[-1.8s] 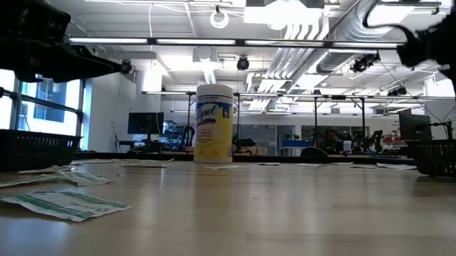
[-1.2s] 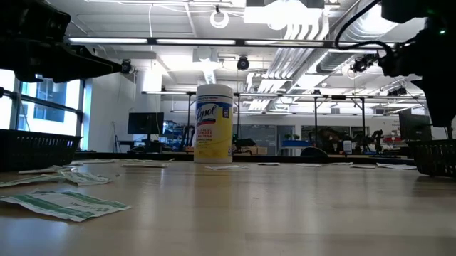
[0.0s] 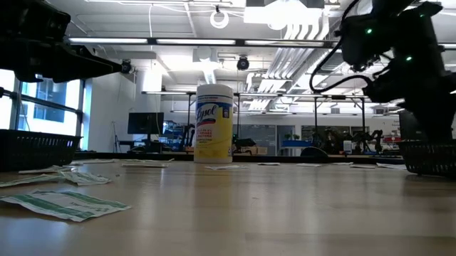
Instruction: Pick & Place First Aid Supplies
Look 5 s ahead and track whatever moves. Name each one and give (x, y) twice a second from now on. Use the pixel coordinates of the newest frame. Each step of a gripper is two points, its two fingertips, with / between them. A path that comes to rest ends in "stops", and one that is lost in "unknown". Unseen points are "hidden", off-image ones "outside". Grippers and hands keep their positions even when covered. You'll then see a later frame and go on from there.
white gauze packet: (363, 166) (363, 166) (363, 166) (363, 166) (363, 166) (363, 166) (363, 166) (363, 166) (352, 167) (340, 167) (331, 167)
robot's right gripper: (437, 141)/(442, 138) outside/(448, 139) outside outside (453, 122)/(445, 121) (351, 106)/(355, 105) (331, 144)/(338, 143) (341, 162)/(354, 161) (325, 170)/(336, 170) (323, 172)/(328, 169) (324, 170)/(328, 167)

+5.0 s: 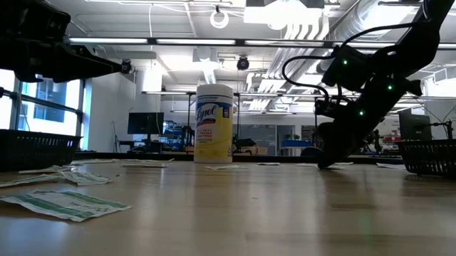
white gauze packet: (331, 167) (329, 164) (339, 143) (373, 117) hidden hidden hidden hidden hidden hidden hidden
large white gauze packet: (396, 166) (396, 166) (396, 166) (396, 166) (396, 166) (396, 166) (396, 166) (396, 166) (396, 166) (384, 166) (364, 165)
robot's right gripper: (324, 170)/(328, 167) (326, 168)/(326, 168) (330, 145)/(330, 145) (405, 94)/(405, 94) (447, 134)/(447, 134) (432, 115)/(433, 114) (346, 81)/(350, 80) (356, 114)/(359, 113) (354, 133)/(368, 134) (368, 152)/(384, 153) (346, 164)/(361, 166)

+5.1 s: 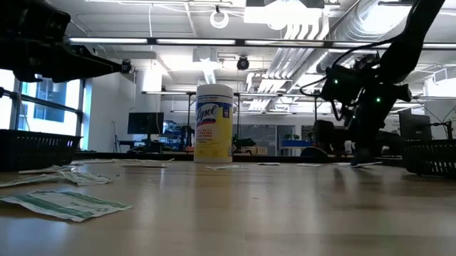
large white gauze packet: (361, 164) (351, 164) (342, 164) (333, 164) (333, 164) (335, 165) (336, 165) (338, 166) (339, 166) (335, 166) (331, 166)
robot's right gripper: (335, 163)/(350, 166) (309, 142)/(320, 143) (337, 164)/(353, 164) (333, 167)/(344, 167) (338, 168)/(343, 168) (340, 158)/(340, 158) (357, 159)/(366, 157) (352, 171)/(362, 170) (353, 170)/(356, 170) (352, 146)/(352, 146) (409, 113)/(409, 113)

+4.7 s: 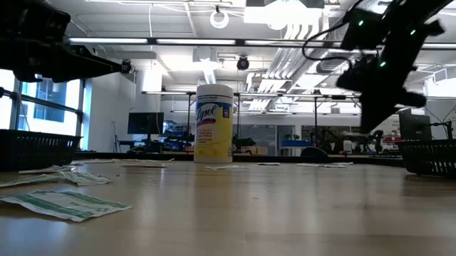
large white gauze packet: (331, 166) (331, 166) (331, 166) (331, 166) (331, 166) (330, 165) (328, 165) (326, 165) (336, 162) (386, 141) (434, 119)
robot's right gripper: (360, 133)/(360, 133) (435, 120)/(435, 120) (451, 137)/(451, 136) (388, 108)/(393, 105) (317, 138)/(326, 138) (323, 164)/(332, 162) (320, 164)/(328, 163) (324, 171)/(326, 170) (330, 164)/(330, 164) (366, 116)/(366, 116) (437, 119)/(437, 119)

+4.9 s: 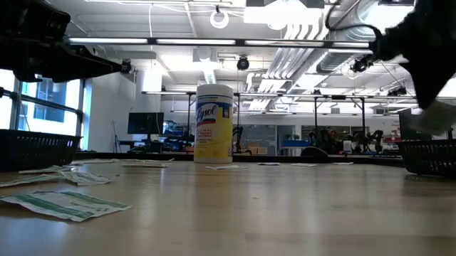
small white packet: (342, 164) (342, 164) (342, 164) (342, 164) (342, 164) (336, 164) (328, 164) (317, 164) stops
robot's right gripper: (422, 106)/(422, 106) (448, 138)/(450, 138) (353, 88)/(362, 88) (315, 119)/(328, 120) (324, 149)/(336, 148) (324, 159)/(336, 159) (314, 163)/(326, 164) (299, 151)/(310, 152) (318, 158)/(326, 158) stops

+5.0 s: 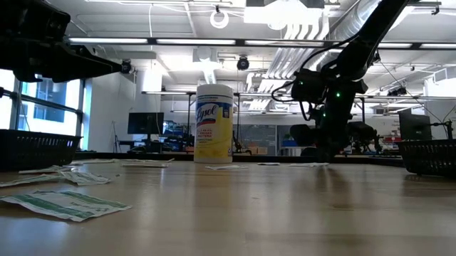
small white packet: (316, 164) (315, 159) (314, 153) (313, 148) hidden hidden hidden hidden hidden hidden hidden
robot's right gripper: (319, 158)/(326, 158) (321, 165)/(331, 166) (324, 166)/(327, 166) (318, 147)/(318, 147) (381, 104)/(381, 104) outside (450, 122)/outside (447, 133)/(447, 133) outside outside (411, 117)/(411, 116)

